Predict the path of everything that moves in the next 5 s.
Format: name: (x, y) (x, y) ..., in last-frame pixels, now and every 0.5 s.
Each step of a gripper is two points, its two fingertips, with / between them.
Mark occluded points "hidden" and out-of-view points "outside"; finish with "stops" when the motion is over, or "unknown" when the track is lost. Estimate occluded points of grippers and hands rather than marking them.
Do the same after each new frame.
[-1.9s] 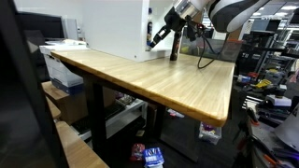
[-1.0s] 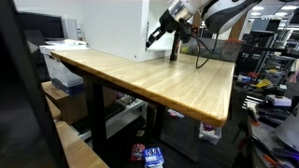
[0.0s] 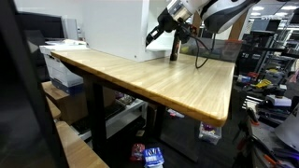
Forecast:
gripper: (144, 45)/(144, 45) (148, 46)/(148, 47) (154, 49)/(153, 49) (163, 53)/(162, 54) (180, 36)/(178, 41) (190, 25)/(189, 31) (191, 19)/(189, 22) (191, 20)/(190, 18) (191, 21)/(190, 18) (185, 25)/(183, 23) (180, 27)/(176, 26)

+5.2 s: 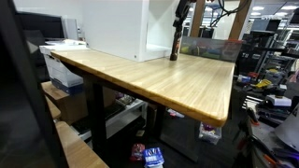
dark bottle with orange label: (176, 43) (176, 43) (176, 43) (176, 43) (176, 43) (176, 43) (176, 43) (176, 43) (174, 43) (172, 40) (169, 35)
gripper: (179, 28)/(175, 27) (176, 30)/(174, 30) (175, 30)/(174, 30) (175, 30)/(173, 30) (179, 28)/(176, 28) (181, 29)/(178, 29) (182, 30)/(178, 30) (181, 31)/(178, 32) (179, 30)/(177, 31) (176, 29)/(174, 29) (174, 23)/(172, 23)

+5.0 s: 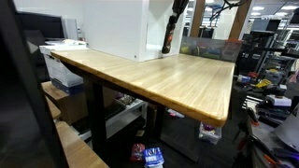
dark bottle with orange label: (169, 35) (164, 32) (158, 31) (156, 32) (154, 32) (153, 31) (152, 32) (152, 32) (151, 32) stops
gripper: (174, 23)/(172, 23) (170, 19)/(168, 18) (165, 18)/(163, 17) (162, 19)/(159, 19) (161, 19)/(159, 19) (159, 17)/(157, 17) (159, 18)/(156, 18) (159, 19)/(156, 18) (158, 19)/(156, 18) (156, 19)/(154, 18) (155, 19)/(152, 18)

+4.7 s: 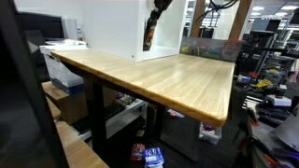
dark bottle with orange label: (150, 32) (148, 32) (147, 32) (150, 32) (155, 39) (162, 50) (169, 60) stops
gripper: (156, 19)/(153, 18) (154, 19)/(151, 18) (153, 19)/(150, 18) (152, 17)/(148, 16) (150, 15)/(147, 14) (157, 20)/(152, 18) (171, 27)/(166, 26) (180, 36)/(176, 36) (188, 47)/(186, 50) (194, 53)/(194, 57) (195, 56)/(196, 60)

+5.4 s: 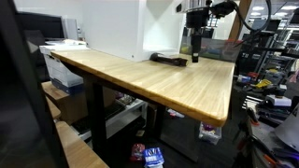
dark bottle with orange label: (169, 60) (169, 60) (168, 60) (168, 59) (170, 54) (174, 57) (175, 60) stops
gripper: (195, 59)/(195, 62) (192, 61)/(192, 65) (187, 65)/(187, 68) (185, 64)/(185, 67) (187, 55)/(187, 57) (192, 41)/(193, 41) (197, 38)/(198, 39) (196, 46)/(197, 47) (194, 53)/(195, 56) (193, 58)/(194, 62) (194, 61)/(196, 65)

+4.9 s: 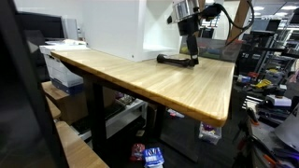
dark bottle with orange label: (176, 61) (176, 61) (175, 61) (175, 60) (175, 59) (174, 56) (171, 51) (167, 43) (172, 37) (182, 33) (198, 30)
gripper: (194, 60)/(196, 65) (194, 63)/(195, 67) (193, 66)/(194, 68) (193, 65)/(194, 67) (193, 63)/(194, 65) (192, 58)/(192, 59) (187, 49)/(187, 51) (183, 41)/(182, 41) (184, 36)/(184, 36) (197, 29)/(198, 29) (217, 20)/(220, 18)

